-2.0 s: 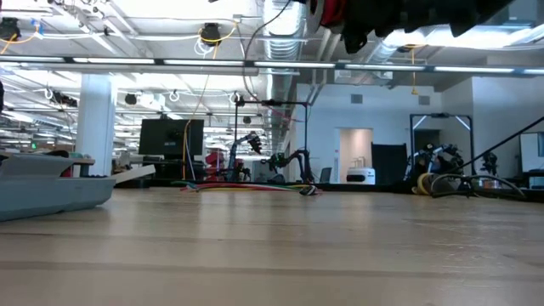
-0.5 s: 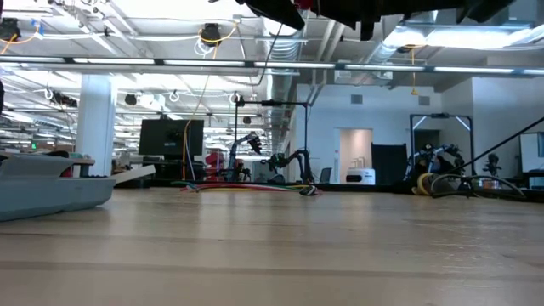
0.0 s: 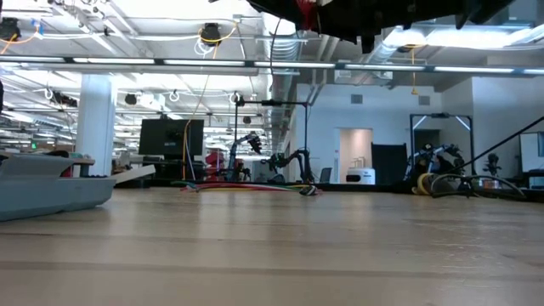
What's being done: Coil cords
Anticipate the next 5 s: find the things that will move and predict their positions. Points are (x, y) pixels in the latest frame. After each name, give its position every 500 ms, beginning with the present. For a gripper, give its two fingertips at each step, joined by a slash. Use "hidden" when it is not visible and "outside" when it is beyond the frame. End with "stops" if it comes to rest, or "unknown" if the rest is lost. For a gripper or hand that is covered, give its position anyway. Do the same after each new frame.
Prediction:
white spool with red wire: (308, 9) (306, 6) (306, 3) (311, 31) (315, 48) (320, 47) (323, 38) hidden hidden hidden hidden
loose red wire: (273, 49) (272, 49) (272, 48) (272, 32) (268, 19) (268, 14) (269, 10) (257, 10) hidden hidden hidden
left gripper: (303, 23)/(298, 26) (302, 22)/(298, 25) (305, 20)/(301, 24) (306, 18)/(301, 23) (308, 15)/(302, 21) (308, 14)/(303, 20) (309, 16)/(304, 21) (302, 32)/(298, 36) (301, 41)/(296, 45) (302, 49)/(297, 54) (303, 54)/(298, 60)
right gripper: (315, 9)/(316, 20) (314, 6)/(315, 18) (314, 4)/(316, 16) (319, 27)/(320, 39) (324, 43)/(326, 54) (329, 42)/(331, 54) (332, 25)/(334, 35) (328, 4)/(330, 7) outside outside outside

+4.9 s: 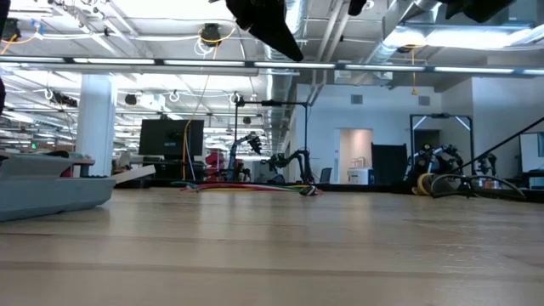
white spool with red wire: hidden hidden (309, 3) (313, 31) (320, 29) (320, 26) (329, 42) (338, 58) (337, 63) (329, 61) (328, 54)
loose red wire: hidden hidden hidden (318, 5) (306, 17) (298, 53) (288, 76) (278, 99) (273, 107) (272, 104) (271, 102)
left gripper: (303, 56)/(298, 61) (303, 48)/(298, 54) (319, 27)/(314, 31) (318, 6)/(313, 11) (306, 13)/(302, 20) (292, 33)/(286, 37) (283, 63)/(278, 67) (274, 92)/(269, 98) (274, 94)/(270, 102) (280, 83)/(278, 94) (289, 91)/(286, 101)
right gripper: outside outside (319, 3)/(320, 16) (323, 25)/(324, 38) (331, 24)/(332, 37) (332, 21)/(333, 34) (341, 38)/(341, 50) (349, 54)/(349, 67) (348, 60)/(347, 72) (342, 57)/(340, 70) (340, 51)/(338, 65)

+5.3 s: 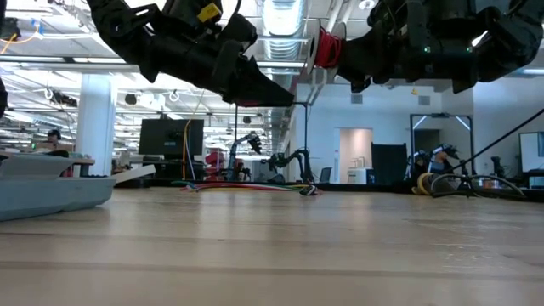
white spool with red wire: (326, 50) (328, 47) (324, 56) (320, 66) (316, 76) (320, 57) (325, 38) (321, 78) (312, 95) (307, 58) (319, 40)
loose red wire: (270, 100) (270, 92) (274, 73) (277, 54) (280, 36) (277, 64) (274, 92) (269, 64) (288, 50) (287, 106) (296, 131)
left gripper: (294, 96)/(292, 105) (298, 84)/(295, 94) (296, 65)/(294, 74) (294, 47)/(292, 54) (292, 28)/(291, 34) (284, 65)/(282, 69) (276, 101)/(273, 105) (277, 68)/(275, 73) outside (256, 90)/(252, 96) (265, 137)/(261, 142)
right gripper: (339, 48)/(337, 61) (341, 45)/(338, 59) (336, 54)/(334, 67) (331, 63)/(329, 76) (326, 72)/(325, 84) (332, 55)/(330, 68) (339, 38)/(335, 52) (334, 74)/(333, 87) (321, 90)/(322, 101) (318, 55)/(317, 66) (332, 38)/(329, 51)

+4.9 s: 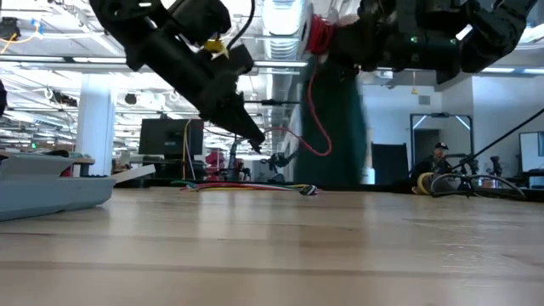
white spool with red wire: (319, 35) (319, 60) (319, 86) (319, 93) (317, 88) (324, 52) (326, 45) (325, 41) (323, 39) (324, 59) (315, 82)
loose red wire: (298, 138) (292, 105) (287, 73) (283, 96) (280, 157) (263, 183) (266, 187) (264, 187) (264, 187) (263, 167) (273, 139)
left gripper: (265, 137)/(261, 142) outside outside outside (249, 119)/(244, 125) (282, 96)/(277, 104) (299, 101)/(296, 108) (306, 109)/(303, 116) (309, 109)/(306, 115) (299, 91)/(296, 97) (281, 28)/(278, 34)
right gripper: (332, 33)/(329, 46) (332, 57)/(330, 69) (331, 80)/(332, 93) (330, 87)/(331, 99) (328, 82)/(329, 95) (338, 50)/(335, 63) (340, 43)/(337, 56) (339, 39)/(336, 53) (337, 37)/(334, 51) (338, 56)/(337, 69) (326, 78)/(326, 90)

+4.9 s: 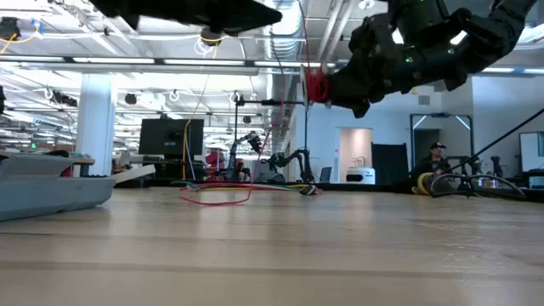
white spool with red wire: (316, 87) (308, 65) (329, 29) (327, 59) (320, 78) (315, 82) (314, 81) (314, 79) (316, 78) (317, 78) (318, 61)
loose red wire: (268, 136) (293, 149) (251, 153) (253, 111) (262, 116) (265, 141) (259, 157) (252, 171) (239, 176) (241, 182) (234, 182)
left gripper: (282, 14)/(280, 20) (277, 81)/(274, 87) (264, 134)/(259, 140) (255, 47)/(252, 52) outside outside outside (253, 133)/(249, 138) (233, 148)/(228, 153) (261, 123)/(257, 129) (303, 125)/(298, 129)
right gripper: (327, 82)/(328, 94) (319, 61)/(318, 73) (345, 29)/(341, 43) (343, 54)/(341, 68) (333, 72)/(334, 85) (327, 77)/(328, 89) (326, 76)/(327, 88) (326, 74)/(327, 87) (328, 73)/(329, 86) (328, 72)/(329, 85) (330, 57)/(330, 70)

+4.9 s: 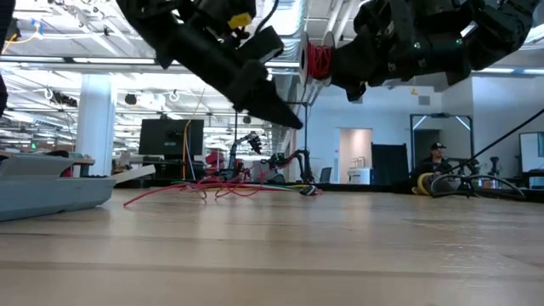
white spool with red wire: (318, 61) (318, 63) (317, 59) (315, 54) (316, 65) (319, 99) (320, 124) (306, 78) (323, 48) (319, 93) (317, 113)
loose red wire: (234, 182) (236, 180) (238, 181) (241, 182) (241, 179) (239, 171) (238, 168) (228, 177) (230, 180) (225, 166) (222, 161)
left gripper: (303, 124)/(298, 129) (301, 126)/(298, 131) (291, 131)/(287, 135) (278, 136)/(273, 141) (269, 120)/(265, 125) (267, 71)/(263, 76) (255, 51)/(252, 55) (233, 133)/(229, 138) (232, 152)/(229, 156) (224, 86)/(220, 90) (214, 55)/(210, 59)
right gripper: (330, 57)/(330, 70) (330, 58)/(330, 70) (329, 55)/(328, 67) (327, 51)/(325, 64) (327, 61)/(326, 73) (329, 92)/(330, 104) (327, 116)/(331, 126) (314, 72)/(315, 82) (338, 43)/(337, 57) (329, 85)/(331, 96) (322, 103)/(327, 113)

